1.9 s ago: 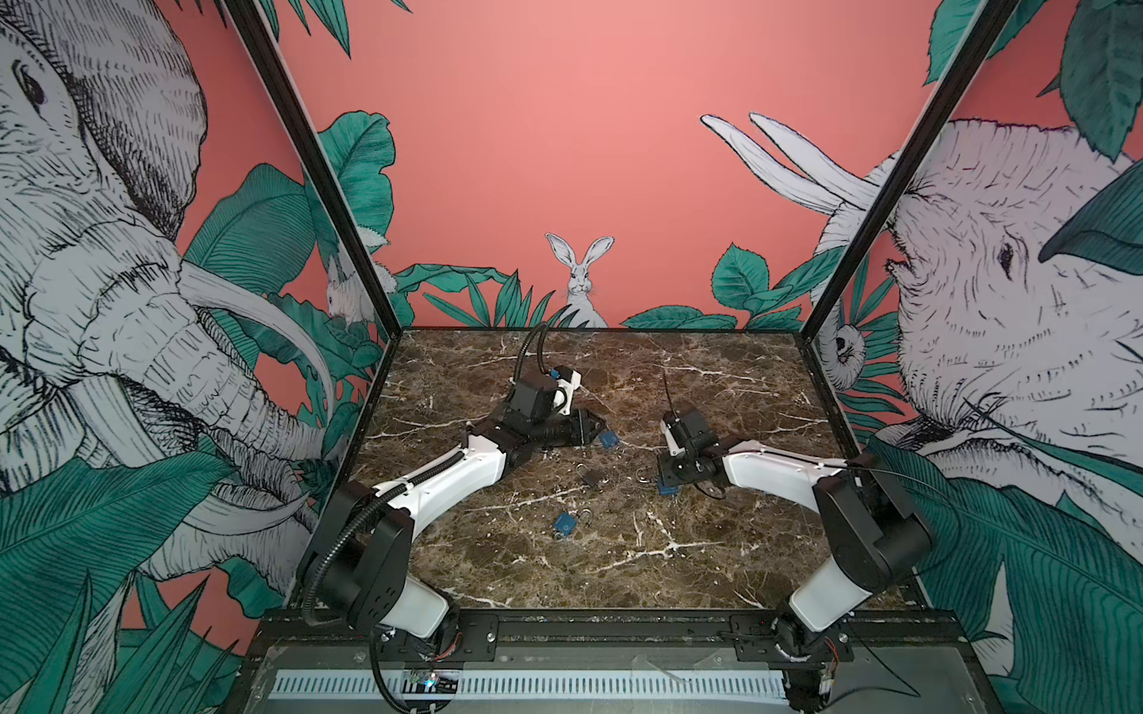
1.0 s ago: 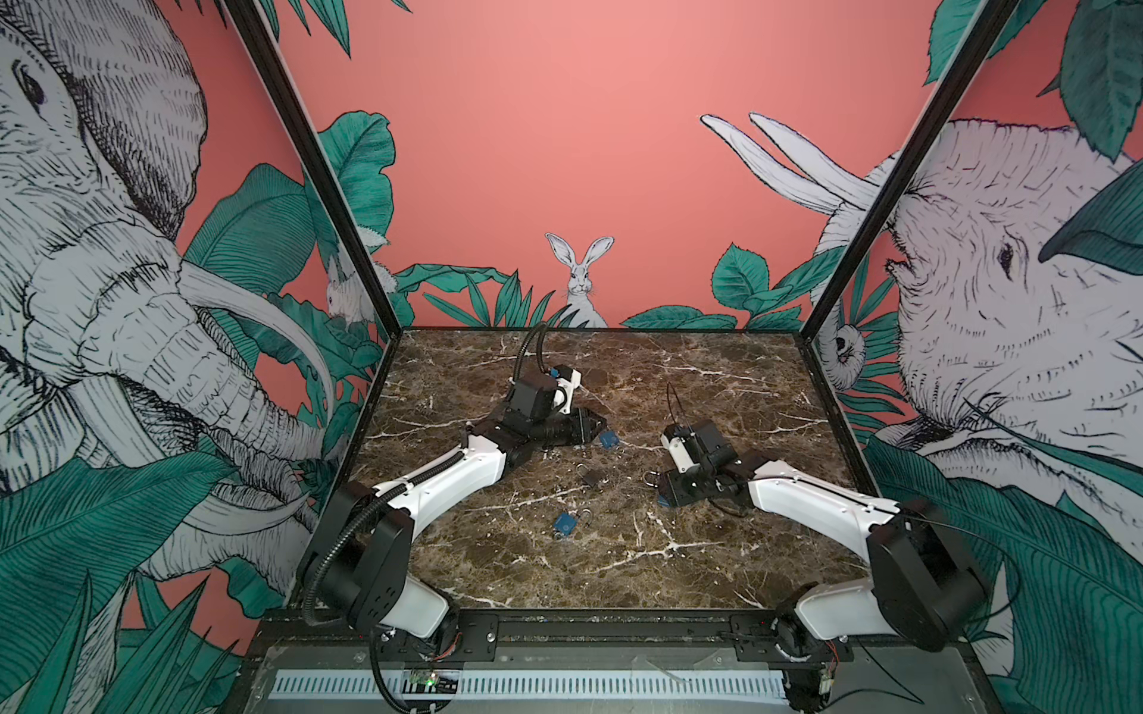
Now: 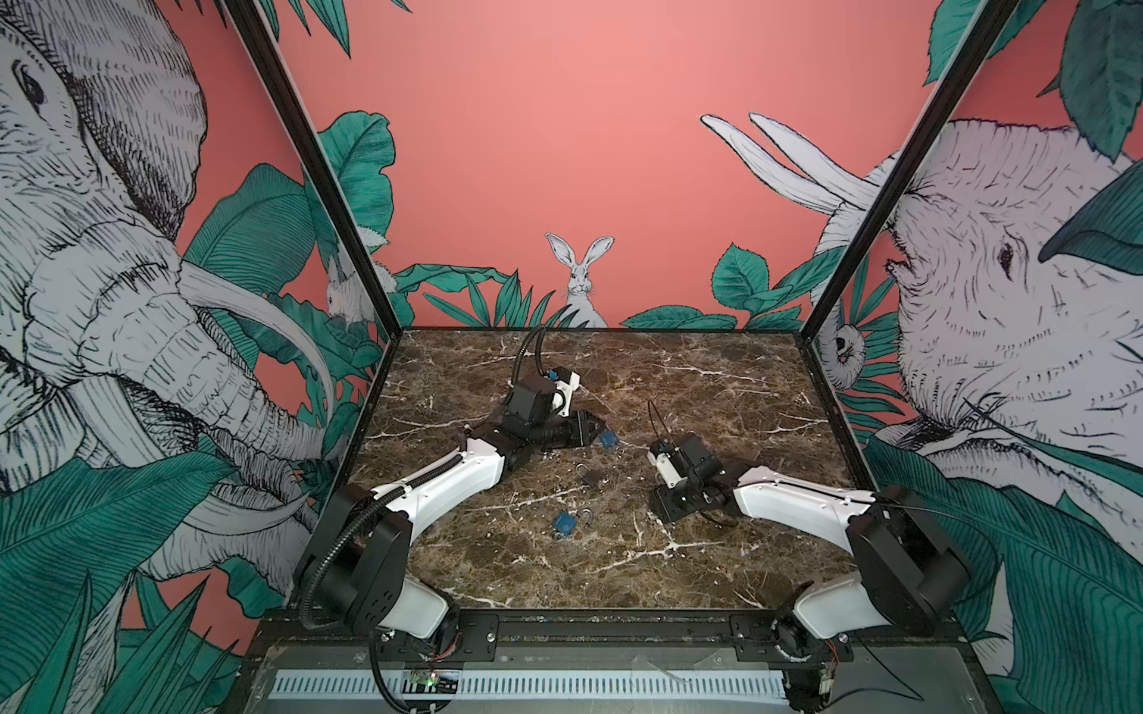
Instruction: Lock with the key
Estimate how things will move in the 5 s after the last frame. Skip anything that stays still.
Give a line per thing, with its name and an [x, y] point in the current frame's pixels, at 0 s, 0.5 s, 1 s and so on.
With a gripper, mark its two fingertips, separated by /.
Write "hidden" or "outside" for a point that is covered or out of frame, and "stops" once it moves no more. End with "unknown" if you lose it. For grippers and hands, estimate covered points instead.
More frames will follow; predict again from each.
left gripper: [605, 423]/[602, 432] [605, 424]/[601, 433] [604, 425]/[600, 434] [604, 425]/[600, 434] [602, 428]/[598, 437] [616, 444]/[612, 453] [627, 457]/[623, 466] [626, 458]/[622, 467] [625, 458]/[622, 467] [629, 457]/[625, 466] [639, 444]/[635, 453]
right gripper: [652, 502]/[663, 519] [650, 502]/[662, 519] [648, 503]/[661, 518] [648, 503]/[661, 518] [646, 493]/[659, 509] [638, 492]/[650, 508] [630, 491]/[643, 507] [628, 491]/[641, 508] [626, 491]/[639, 508] [630, 489]/[642, 506] [649, 478]/[657, 492]

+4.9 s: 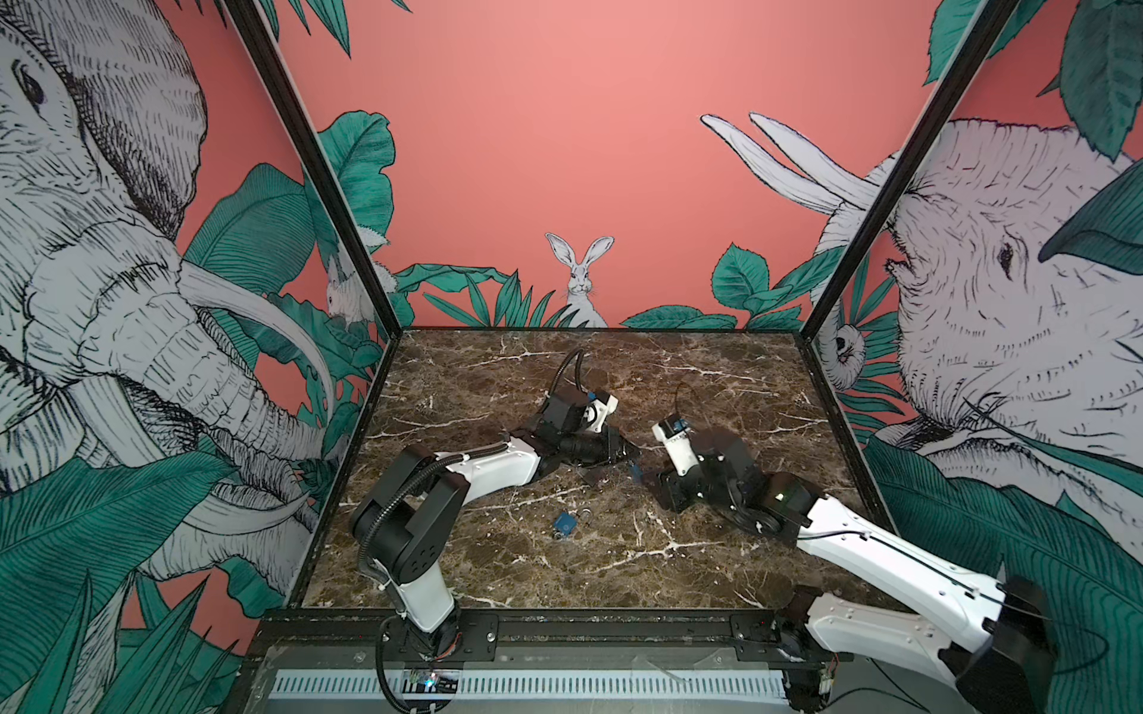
large blue padlock: [636, 468] [641, 453] [638, 444] [636, 444] [636, 443] [636, 443] [636, 443] [635, 443] [634, 443] [648, 461] [643, 467]
left gripper: [638, 448]/[634, 457] [645, 427]/[639, 436] [641, 421]/[636, 430] [639, 423]/[634, 432] [639, 422]/[634, 432] [639, 421]/[634, 432] [639, 421]/[634, 432] [638, 420]/[633, 431] [638, 419]/[632, 430] [616, 411]/[614, 418] [617, 426]/[616, 432]
right gripper: [648, 482]/[657, 496] [650, 464]/[655, 473] [643, 457]/[648, 466] [641, 448]/[638, 457] [640, 445]/[635, 454] [638, 443]/[633, 452] [638, 443]/[632, 452] [637, 443]/[631, 452] [636, 443]/[630, 452] [653, 460]/[646, 470] [649, 467]/[643, 476]

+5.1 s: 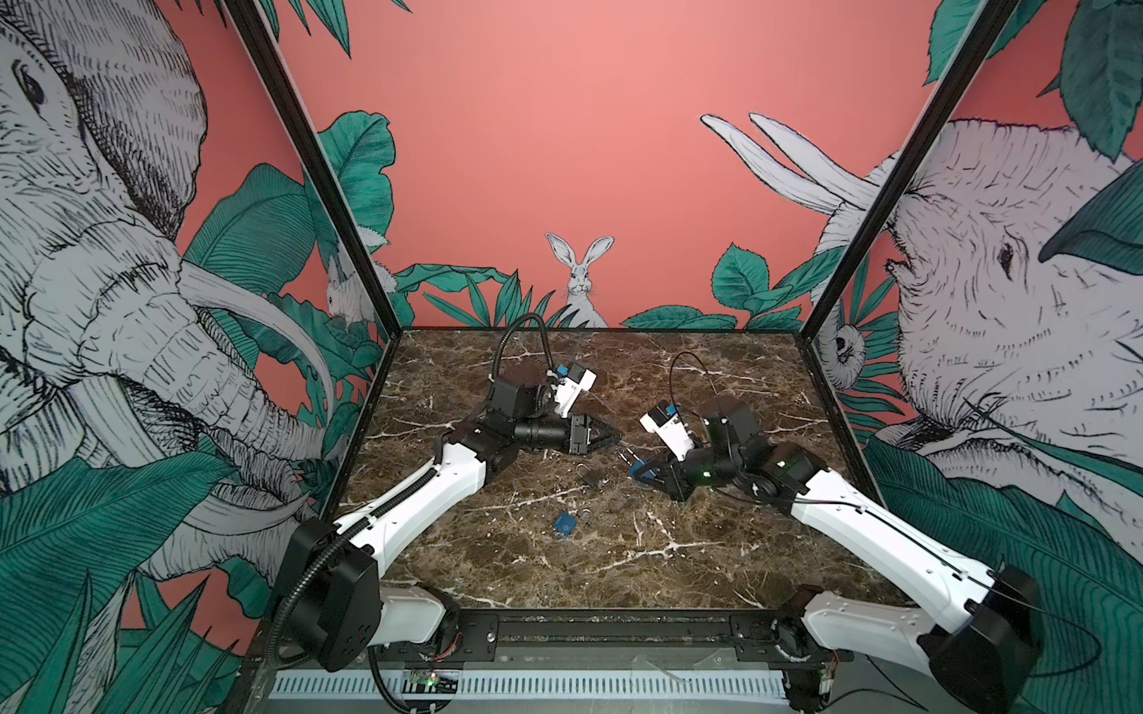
left gripper: [620, 432]/[618, 439] [623, 430]/[621, 439] [626, 429]/[623, 438] [625, 433]/[622, 440] [627, 435]/[623, 443] [628, 437]/[625, 446] [627, 441]/[624, 451] [624, 446]/[622, 456] [627, 456]/[623, 465] stops

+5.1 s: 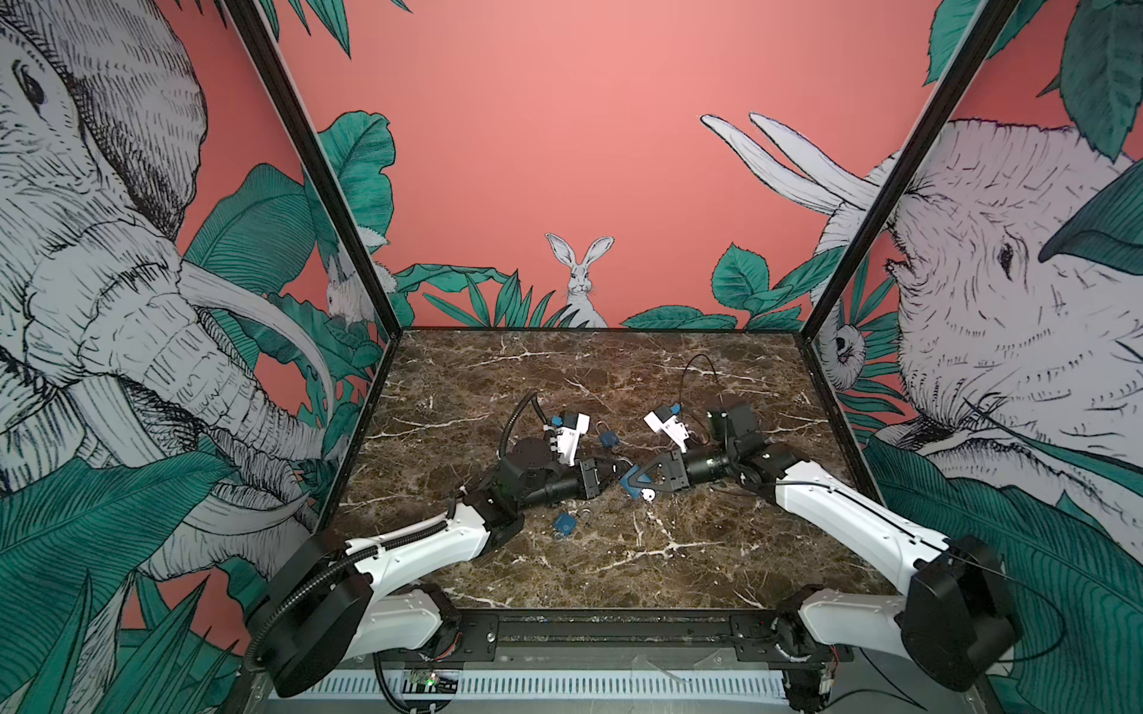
large blue padlock: [632, 478] [629, 469] [629, 468] [627, 464] [622, 455] [619, 443] [619, 435] [618, 431] [611, 427] [600, 419] [583, 402]
silver key: [646, 493] [643, 484] [645, 484] [642, 480] [636, 470] [635, 457] [636, 450] [634, 447] [628, 442] [624, 441] [630, 449]
left gripper: [627, 464]/[625, 473] [620, 455]/[620, 464] [620, 453]/[618, 462] [617, 450]/[615, 459] [609, 441]/[608, 450] [603, 430]/[604, 438] [602, 423]/[604, 431] [600, 420]/[602, 427] [591, 417]/[593, 424] [580, 411]/[582, 418] [564, 396]/[567, 403]
right gripper: [638, 471]/[636, 484] [634, 464]/[632, 475] [636, 462]/[632, 475] [637, 459]/[634, 471] [641, 451]/[639, 461] [641, 446]/[639, 454] [638, 444]/[636, 452] [636, 442]/[634, 449] [633, 439]/[631, 447] [631, 440]/[629, 448] [637, 450]/[637, 457]

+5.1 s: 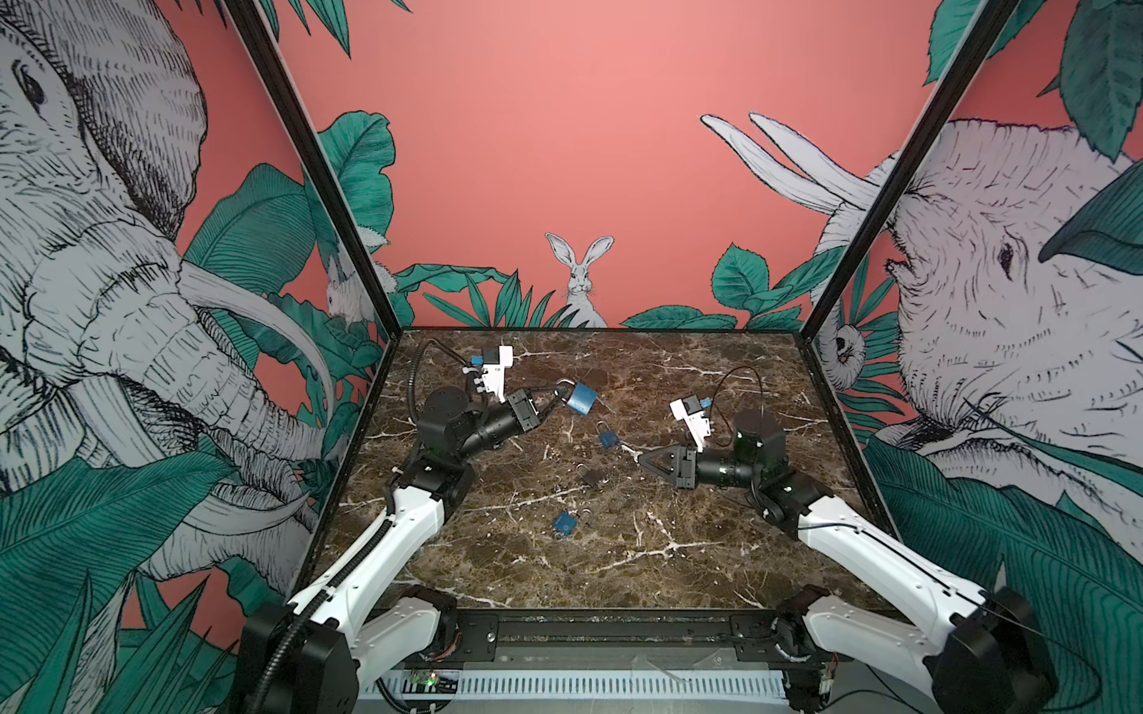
large blue padlock: [579, 396] [620, 448] [665, 489] [684, 491] [696, 488] stops
left gripper: [559, 391]/[563, 398] [608, 433]/[605, 442] [666, 473]/[659, 479] [685, 475]/[678, 480] [695, 471]/[688, 477] [693, 469]/[686, 476] [683, 458]/[676, 465] [671, 442]/[665, 449] [665, 435]/[660, 443] [660, 434]/[655, 443] [636, 439]/[633, 448]
right gripper: [639, 453]/[639, 461] [689, 449]/[689, 457] [734, 478]/[735, 487] [737, 486]/[739, 495] [734, 487]/[735, 496] [731, 487]/[733, 496] [725, 489]/[727, 497] [717, 489]/[719, 498] [709, 486]/[711, 495] [706, 482]/[709, 491] [700, 475]/[704, 487]

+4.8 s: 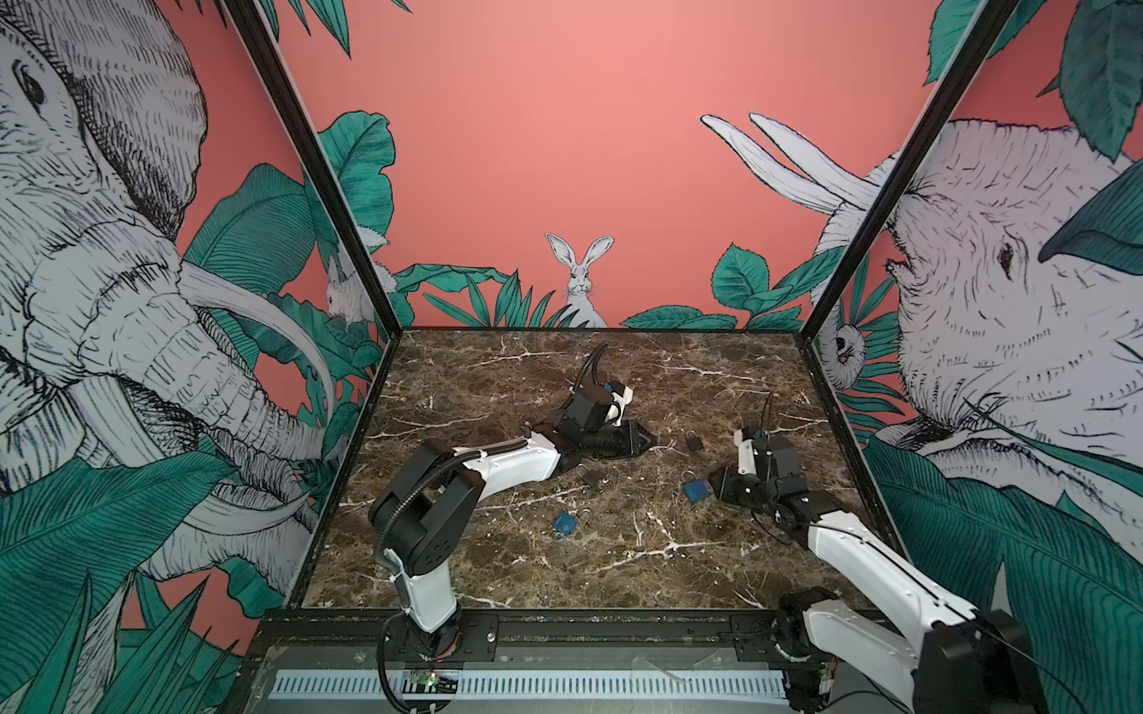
left gripper: [655, 437]/[652, 446] [598, 443]/[595, 452] [555, 446]/[552, 457] [546, 449]/[542, 459] [542, 450]/[538, 461] [542, 450]/[539, 461] [547, 449]/[543, 460] [576, 445]/[572, 454] [595, 438]/[592, 447] [602, 436]/[598, 445] [605, 437]/[601, 446]
right gripper: [707, 477]/[711, 487] [686, 473]/[689, 486] [632, 443]/[638, 457] [610, 438]/[617, 451] [600, 438]/[608, 450] [600, 444]/[608, 455] [601, 449]/[610, 460] [608, 456]/[620, 472] [609, 462]/[621, 481] stops

